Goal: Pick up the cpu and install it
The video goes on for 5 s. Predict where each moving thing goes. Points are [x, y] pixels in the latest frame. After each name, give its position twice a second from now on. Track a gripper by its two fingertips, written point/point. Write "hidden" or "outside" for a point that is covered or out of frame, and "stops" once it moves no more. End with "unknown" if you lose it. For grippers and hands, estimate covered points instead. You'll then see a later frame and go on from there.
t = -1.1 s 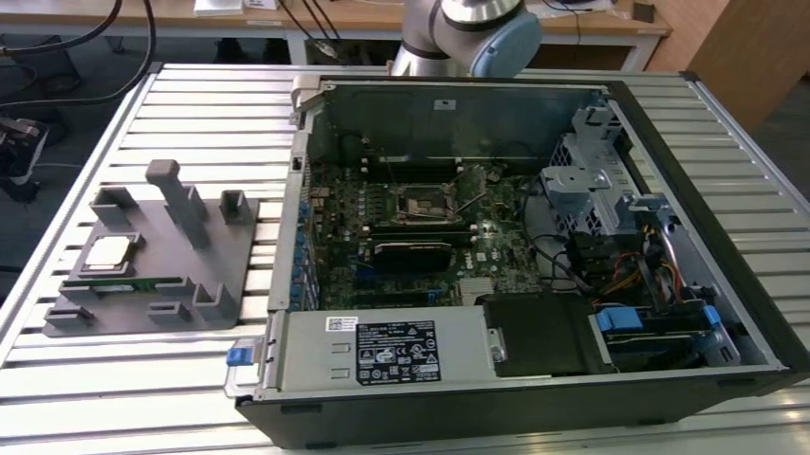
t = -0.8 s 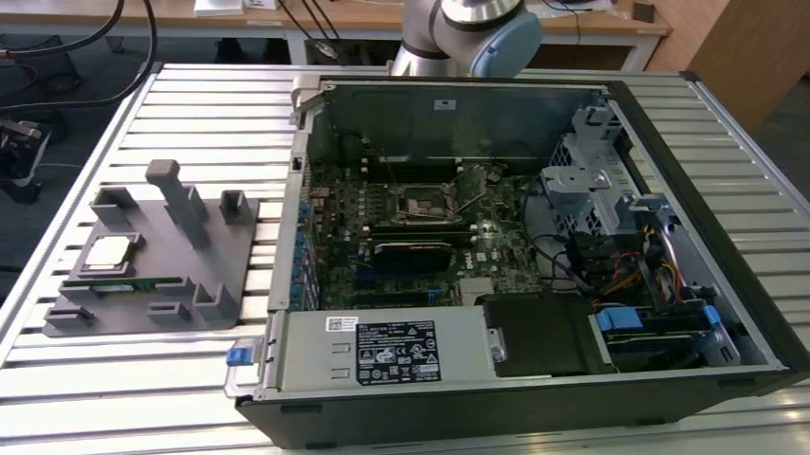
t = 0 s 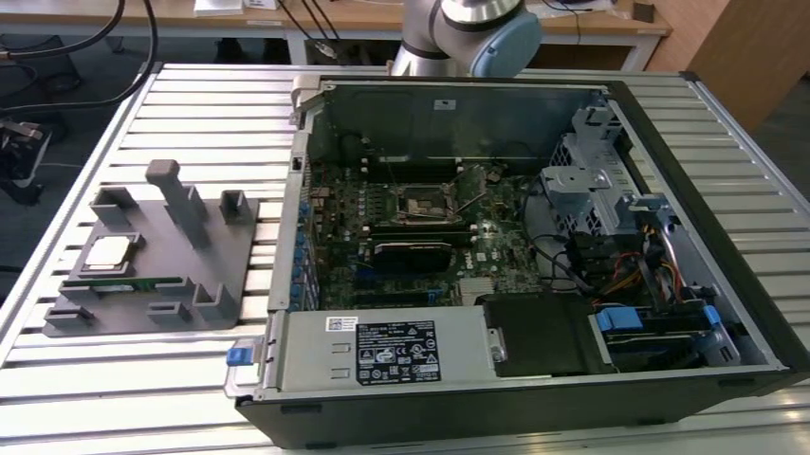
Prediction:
gripper: [45, 212]/[44, 212] [46, 213]/[45, 213] [46, 213]/[45, 213] [49, 213]/[49, 213] [58, 213]/[57, 213] [61, 214]/[61, 214] [74, 216]/[56, 216] [89, 216]/[53, 218] [102, 218]/[50, 221] [106, 224]/[52, 227] [109, 232]/[56, 235]

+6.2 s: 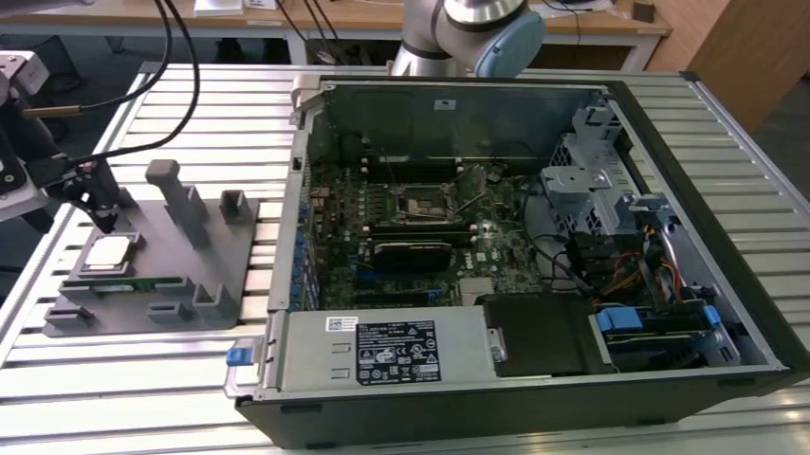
gripper: [117, 238]/[64, 240] [118, 241]/[66, 244] [122, 245]/[70, 248] [124, 247]/[72, 249] [128, 250]/[77, 253] [131, 254]/[81, 256] [134, 257]/[84, 259] [136, 258]/[87, 260] stops

